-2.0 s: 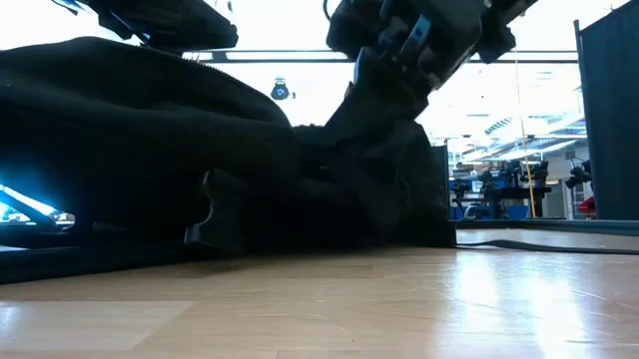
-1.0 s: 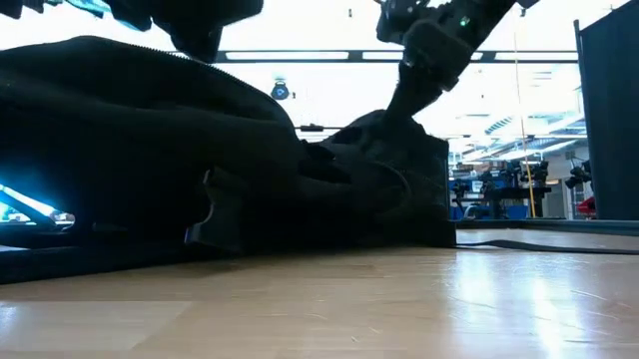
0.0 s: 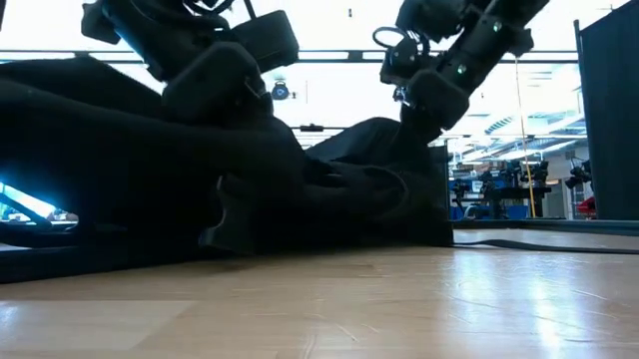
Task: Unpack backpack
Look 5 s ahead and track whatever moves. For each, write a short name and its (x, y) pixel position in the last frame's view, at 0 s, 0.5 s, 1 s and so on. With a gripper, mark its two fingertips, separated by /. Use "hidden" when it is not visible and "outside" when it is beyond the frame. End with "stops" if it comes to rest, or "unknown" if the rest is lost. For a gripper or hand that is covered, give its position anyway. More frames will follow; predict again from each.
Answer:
black backpack: (196, 170) (195, 173) (197, 174) (199, 174) (199, 175) (200, 176) (193, 178) (182, 179) (189, 179) stops
left gripper: (275, 174)/(283, 170) (289, 185)/(297, 181) (331, 194)/(339, 189) (353, 205)/(361, 200) (353, 210)/(361, 205) (352, 216)/(360, 210) (333, 208)/(341, 202) (304, 189)/(312, 184) (304, 186)/(312, 182) (340, 190)/(348, 185) (356, 206)/(364, 200)
right gripper: (394, 168)/(402, 171) (396, 206)/(404, 209) (396, 220)/(404, 223) (393, 219)/(401, 222) (389, 215)/(397, 219) (384, 212)/(392, 216) (381, 207)/(388, 211) (377, 200)/(385, 205) (376, 210)/(384, 215) stops

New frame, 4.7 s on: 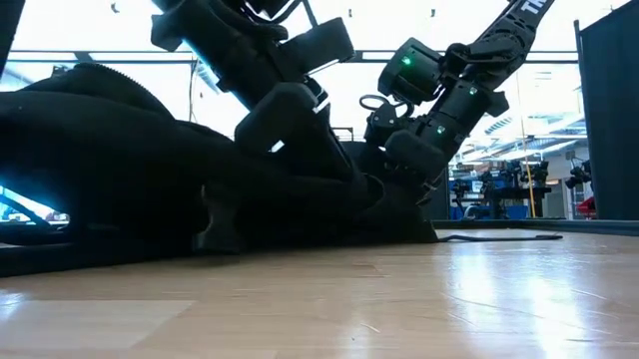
black backpack: (188, 176) (189, 176) (182, 176) (180, 172) (184, 166) (188, 172) (187, 170) (186, 168) (188, 164) stops
left gripper: (354, 191)/(362, 186) (357, 216)/(365, 210) (339, 216)/(347, 210) (340, 208)/(348, 203) (355, 199)/(363, 194) (341, 223)/(349, 219) (342, 214)/(350, 210) (342, 205)/(350, 201) (348, 202)/(356, 198) (336, 207)/(344, 203) (343, 212)/(351, 208)

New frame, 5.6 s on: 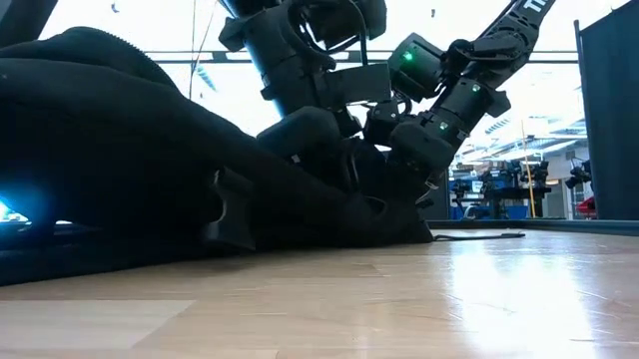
black backpack: (188, 162) (183, 164) (179, 168) (175, 171) (181, 172) (193, 172) (198, 169) (198, 159) (204, 149) (254, 148) (350, 148)
left gripper: (351, 218)/(359, 214) (354, 225)/(362, 221) (351, 227)/(359, 223) (343, 227)/(351, 223) (294, 189)/(302, 185) (259, 134)/(269, 128) (271, 103)/(282, 99) (300, 54)/(312, 50) (319, 9)/(332, 5) (282, 17)/(293, 12) (224, 66)/(235, 61)
right gripper: (373, 201)/(381, 206) (375, 201)/(383, 206) (373, 201)/(381, 206) (368, 201)/(376, 206) (370, 203)/(378, 208) (375, 212)/(383, 216) (384, 132)/(392, 135) (341, 97)/(347, 101) (308, 88)/(313, 95) (378, 106)/(385, 112) (461, 101)/(468, 107)

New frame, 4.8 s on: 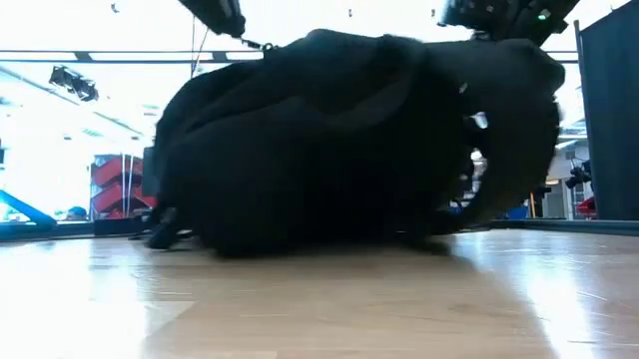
black backpack: (334, 146) (374, 152) (411, 162) (411, 159) (414, 157) (420, 159) (424, 161) (424, 165) (415, 162) (432, 136) (445, 125)
left gripper: (232, 37)/(242, 32) (214, 109)/(225, 104) (244, 102)/(255, 93) (266, 85)/(278, 75) (271, 77)/(280, 69) (267, 87)/(276, 80) (268, 91)/(277, 83) (282, 65)/(292, 56) (275, 73)/(286, 64) (254, 130)/(265, 121) (252, 201)/(261, 192)
right gripper: (444, 90)/(451, 96) (485, 118)/(493, 123) (452, 15)/(459, 16) (335, 44)/(341, 48) (340, 80)/(349, 85) outside outside (293, 116)/(305, 120) (332, 124)/(343, 127) (384, 42)/(395, 46) outside

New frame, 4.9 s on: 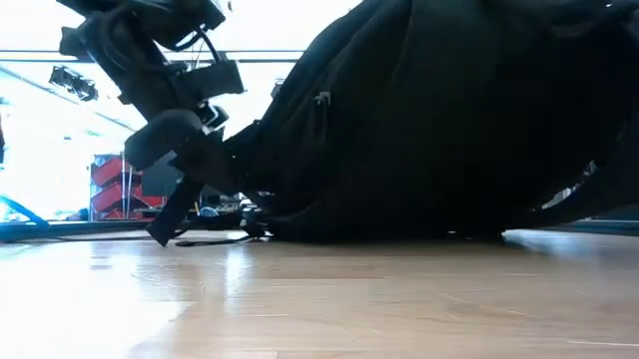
black backpack: (444, 122) (449, 137) (457, 149) stops
left gripper: (253, 202)/(262, 193) (254, 185)/(263, 169) (270, 133)/(272, 87) outside (213, 47)/(217, 44) (193, 84)/(196, 81) (190, 106)/(193, 103) (189, 115)/(192, 112) stops
right gripper: outside (444, 36)/(454, 38) (437, 19)/(442, 23) outside (516, 11)/(521, 13) (526, 53)/(531, 57) (532, 75)/(537, 79) (534, 84)/(539, 88) stops

